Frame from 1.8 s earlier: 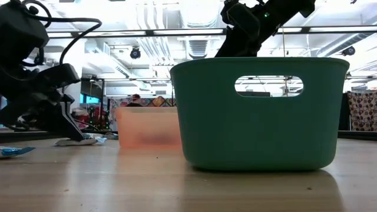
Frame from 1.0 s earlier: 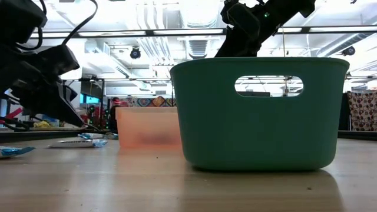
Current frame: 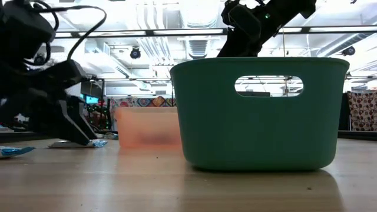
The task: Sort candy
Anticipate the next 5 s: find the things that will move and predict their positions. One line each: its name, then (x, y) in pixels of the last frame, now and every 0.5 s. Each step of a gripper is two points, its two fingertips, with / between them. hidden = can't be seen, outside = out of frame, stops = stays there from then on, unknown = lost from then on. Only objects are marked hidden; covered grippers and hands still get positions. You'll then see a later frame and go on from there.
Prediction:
white and blue candy bar: (77, 144) (78, 144) (74, 141) (84, 102) (94, 62) (138, 34) (177, 37) (205, 45) (221, 49) hidden hidden
robot's left gripper: (95, 140)/(88, 144) (95, 154)/(92, 156) (91, 143)/(90, 143) (85, 130)/(85, 130) (103, 66)/(103, 66) (154, 14)/(154, 14) (195, 19)/(195, 19) (237, 29)/(237, 29) (238, 36)/(241, 33) (215, 46)/(216, 43) (146, 56)/(143, 56)
robot's right gripper: (213, 74)/(216, 77) (213, 74)/(216, 77) (213, 74)/(216, 77) (213, 74)/(216, 77) (213, 74)/(216, 77) (222, 67)/(224, 70) (241, 37)/(241, 43) (244, 32)/(244, 39) (247, 29)/(246, 37) (248, 32)/(248, 40) (251, 52)/(254, 58)

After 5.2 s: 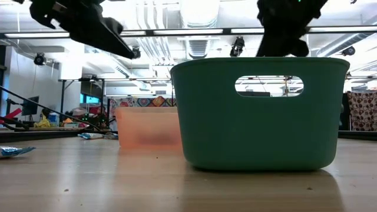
robot's left gripper: (131, 56)/(128, 55) (118, 54)/(116, 52) (120, 54)/(119, 55) stops
robot's right gripper: (257, 67)/(261, 72) (271, 101)/(276, 102) (279, 124)/(284, 123) (276, 133)/(283, 131) (276, 143)/(283, 140) (277, 142)/(280, 140) (278, 140)/(279, 140) (259, 106)/(260, 106) (219, 78)/(220, 79) (207, 91)/(208, 91) (206, 94)/(210, 96)

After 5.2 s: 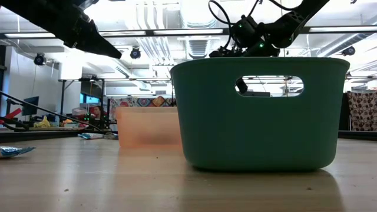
white and blue candy bar: (9, 152) (9, 152) (9, 152) (9, 152) (9, 152) (9, 152) (10, 151) (25, 134) (86, 75) (147, 16) (178, 25)
robot's left gripper: (120, 55)/(120, 55) (111, 50)/(108, 47) (64, 64)/(56, 60) (8, 101)/outside (3, 128)/outside (9, 153)/outside (3, 157)/outside (20, 134)/(12, 136) (104, 11)/(99, 8) (156, 4)/(155, 2) (184, 19)/(185, 18)
robot's right gripper: (205, 93)/(211, 96) (211, 72)/(215, 77) (230, 55)/(231, 63) (294, 72)/(294, 81) (330, 76)/(329, 85) (329, 76)/(328, 85) (328, 76)/(327, 85) (320, 78)/(318, 85) (268, 51)/(265, 60) (234, 18)/(229, 28) outside/(224, 5)

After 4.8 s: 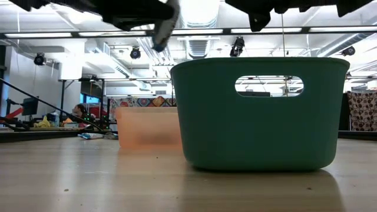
white and blue candy bar: (166, 24) (192, 20) (203, 14) (204, 12) (204, 14) (224, 24) (238, 73) hidden hidden hidden hidden
robot's left gripper: (173, 17)/(173, 15) (196, 13)/(197, 11) (208, 7)/(209, 5) (208, 3)/(209, 1) (206, 6)/(208, 3) (191, 19)/(193, 15) (147, 45)/(147, 42) (143, 48)/(142, 45) (142, 51)/(141, 48) stops
robot's right gripper: outside/(224, 9) outside outside outside/(199, 7) outside/(200, 3) (214, 14)/(213, 19) (223, 60)/(221, 65) (226, 58)/(222, 72) (259, 84)/(256, 98) (335, 83)/(331, 94) outside

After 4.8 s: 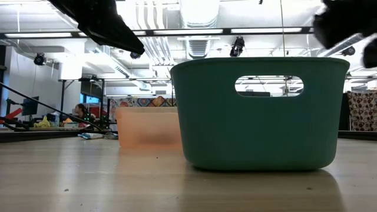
red candy packet: hidden hidden hidden hidden hidden hidden hidden (183, 42) (165, 65) hidden hidden
robot's left gripper: (142, 51)/(141, 49) (142, 51)/(141, 49) (142, 51)/(141, 49) (142, 51)/(141, 49) (142, 51)/(141, 49) (142, 51)/(141, 49) (134, 50)/(133, 50) (124, 50)/(123, 51) (110, 34)/(110, 33) (111, 43)/(112, 43) (119, 71)/(120, 70)
robot's right gripper: outside outside outside outside outside (336, 69)/(334, 72) (231, 46)/(230, 48) (182, 58)/(183, 59) (164, 83)/(164, 83) (163, 90)/(166, 92) (187, 78)/(190, 80)

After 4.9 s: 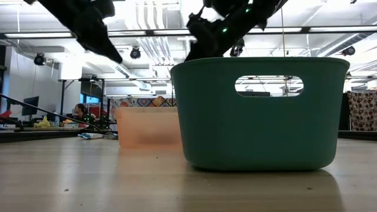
white and blue candy bar: (92, 136) (92, 136) (93, 136) (94, 136) (94, 136) (94, 135) (100, 120) (129, 72) (150, 46) (158, 46) (164, 45)
robot's left gripper: (120, 62)/(120, 61) (103, 108)/(105, 108) (91, 130)/(93, 131) (89, 129)/(95, 133) (93, 129)/(102, 131) (93, 137)/(98, 139) (96, 126)/(97, 127) (139, 70)/(139, 69) (152, 45)/(152, 44) (166, 44)/(166, 43) (167, 43)/(167, 42)
robot's right gripper: (180, 80)/(183, 82) (198, 68)/(200, 71) (197, 69)/(200, 72) (197, 69)/(200, 72) (196, 68)/(199, 71) (197, 68)/(199, 72) (200, 75)/(203, 78) (179, 59)/(180, 62) (167, 34)/(170, 40) (167, 33)/(169, 40) (167, 36)/(167, 36)

